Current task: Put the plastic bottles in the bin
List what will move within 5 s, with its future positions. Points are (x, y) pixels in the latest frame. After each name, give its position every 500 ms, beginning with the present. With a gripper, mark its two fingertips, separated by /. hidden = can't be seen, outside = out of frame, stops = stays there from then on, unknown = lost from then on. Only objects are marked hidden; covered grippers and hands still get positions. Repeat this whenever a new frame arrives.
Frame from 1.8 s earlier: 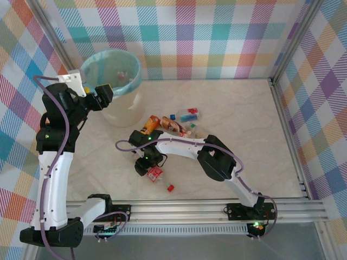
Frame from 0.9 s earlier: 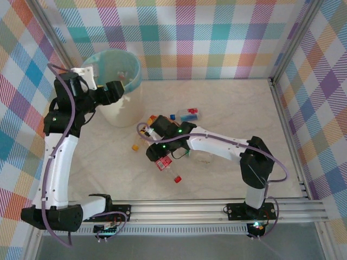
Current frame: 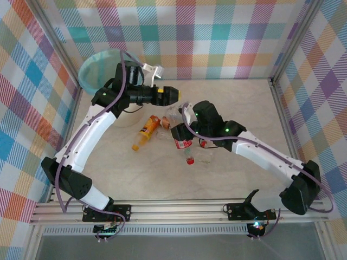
clear bottle with red label: (181, 133) (185, 127) (185, 125) (180, 116) (170, 100) (160, 83) (127, 61) (98, 50) (104, 73) (105, 81) (108, 83)
robot's left gripper: (168, 94)/(180, 95) (172, 98)/(182, 98) (180, 109)/(189, 110) (184, 112)/(189, 113) (179, 107)/(186, 108) (156, 76)/(165, 76) (112, 44)/(122, 40) (83, 43)/(92, 38) (97, 71)/(106, 66) (103, 82)/(112, 79) (105, 84)/(113, 81)
robot's right gripper: (172, 130)/(180, 126) (177, 124)/(186, 119) (178, 122)/(186, 116) (177, 122)/(186, 117) (176, 122)/(191, 113) (181, 118)/(199, 108) (173, 117)/(190, 107) (151, 117)/(165, 110) (143, 134)/(156, 125) stops

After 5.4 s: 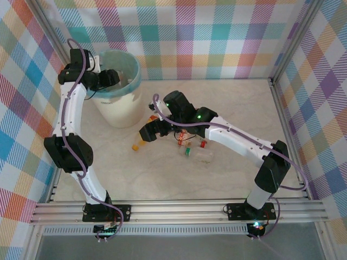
robot's left gripper: (106, 84)/(117, 79) (103, 78)/(118, 74) (106, 76)/(115, 73) (103, 74)/(116, 70) (104, 59)/(111, 57) (116, 71)/(118, 70) (111, 72)/(111, 72) (108, 75)/(108, 75) (93, 76)/(96, 76) (89, 68)/(99, 64) (145, 91)/(155, 95)
robot's right gripper: (141, 135)/(154, 127) (141, 135)/(154, 127) (141, 135)/(154, 127) (141, 135)/(154, 127) (142, 135)/(155, 126) (142, 135)/(156, 127) (142, 135)/(156, 127) (142, 135)/(156, 127) (142, 135)/(156, 127) (150, 135)/(164, 125) (186, 156)/(200, 144)

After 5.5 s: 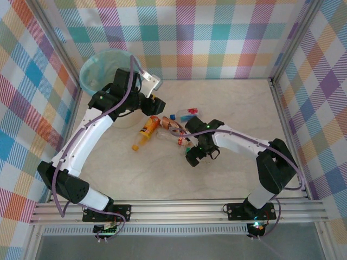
clear bottle with green neck band: (198, 154) (197, 156) (197, 155) (194, 149) (188, 137) (182, 125) (183, 121) (177, 111) (143, 80) (115, 56) (111, 64)
robot's left gripper: (155, 98)/(164, 104) (154, 97)/(163, 103) (154, 94)/(163, 101) (154, 93)/(163, 99) (161, 94)/(169, 99) (172, 99)/(180, 102) (175, 103)/(182, 104) (175, 99)/(178, 99) (136, 54)/(142, 53) (89, 40)/(97, 37) (92, 48)/(99, 45)
robot's right gripper: (194, 161)/(208, 149) (197, 164)/(209, 154) (198, 164)/(206, 156) (197, 160)/(205, 153) (188, 146)/(196, 140) (181, 133)/(189, 127) (181, 127)/(189, 121) (178, 126)/(193, 117) (178, 125)/(195, 115) (174, 127)/(190, 117) (164, 124)/(178, 116)

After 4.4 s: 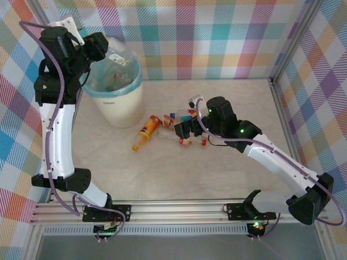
clear bottle with green neck band: (116, 55) (110, 62) (115, 71) (115, 77) (116, 81) stops
robot's left gripper: (94, 40)/(101, 37) (89, 46)/(96, 43) (102, 57)/(108, 54) (102, 62)/(109, 58) (100, 64)/(111, 56) (95, 57)/(107, 50) (114, 58)/(129, 57) (153, 87)/(166, 95) (162, 109)/(173, 118) (153, 104)/(166, 112) (130, 96)/(146, 99)
robot's right gripper: (176, 126)/(192, 116) (165, 124)/(180, 117) (162, 126)/(176, 118) (162, 126)/(177, 118) (163, 127)/(177, 119) (166, 128)/(181, 119) (177, 127)/(193, 117) (184, 126)/(201, 118) (181, 131)/(197, 126) (179, 137)/(193, 131) (179, 143)/(191, 136)

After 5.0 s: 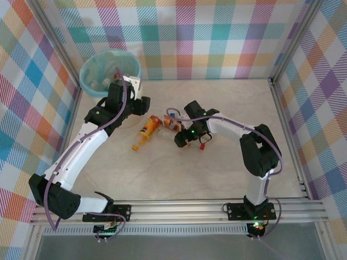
clear bottle with red and orange label: (181, 139) (178, 141) (180, 144) (182, 146) (182, 146) (182, 143) (180, 136) (177, 130) (175, 126) (174, 122) (169, 113)
robot's left gripper: (130, 96)/(146, 99) (129, 96)/(145, 99) (128, 96)/(144, 98) (128, 96)/(144, 98) (130, 97)/(146, 98) (136, 102)/(151, 100) (143, 106)/(157, 100) (157, 108)/(169, 102) (165, 109)/(174, 103) (166, 107)/(173, 103) (161, 102)/(169, 98)
robot's right gripper: (178, 143)/(191, 136) (178, 150)/(187, 142) (182, 152)/(190, 147) (184, 154)/(191, 148) (184, 154)/(191, 148) (183, 152)/(190, 146) (181, 145)/(188, 139) (178, 136)/(186, 131) (176, 131)/(184, 127) (175, 130)/(183, 125) (174, 130)/(186, 123)

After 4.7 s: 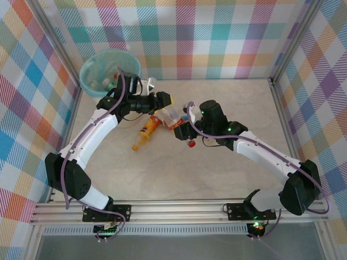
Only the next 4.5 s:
clear bottle with red label: (105, 86) hidden (105, 86) (105, 86) (105, 86) (105, 86) (105, 87) (105, 88) (105, 88) (116, 89)
clear bottle with green neck band: (117, 82) hidden (117, 82) (117, 82) (117, 82) (117, 82) (117, 83) (118, 83) (118, 83) (130, 86)
clear bottle with red and orange label: (173, 121) (167, 108) (143, 70) (114, 59) (99, 61) (101, 69) (104, 72) (105, 72) (105, 68) (118, 72)
white bin with blue liner: (115, 88) (115, 88) (115, 88) (115, 88) (115, 88) (115, 88) (115, 88) (115, 88) (115, 88) (125, 90)
robot's left gripper: (165, 106)/(172, 102) (156, 95)/(163, 90) (125, 57)/(133, 51) (91, 44)/(101, 37) (77, 49)/(89, 43) (84, 51)/(95, 46) (89, 57)/(101, 53) (90, 57)/(101, 53) (89, 54)/(100, 49) (103, 54)/(113, 50)
robot's right gripper: (174, 130)/(183, 125) (175, 129)/(189, 121) (178, 121)/(194, 112) (173, 120)/(187, 113) (156, 123)/(168, 117) (149, 131)/(161, 123) (148, 134)/(160, 127) stops

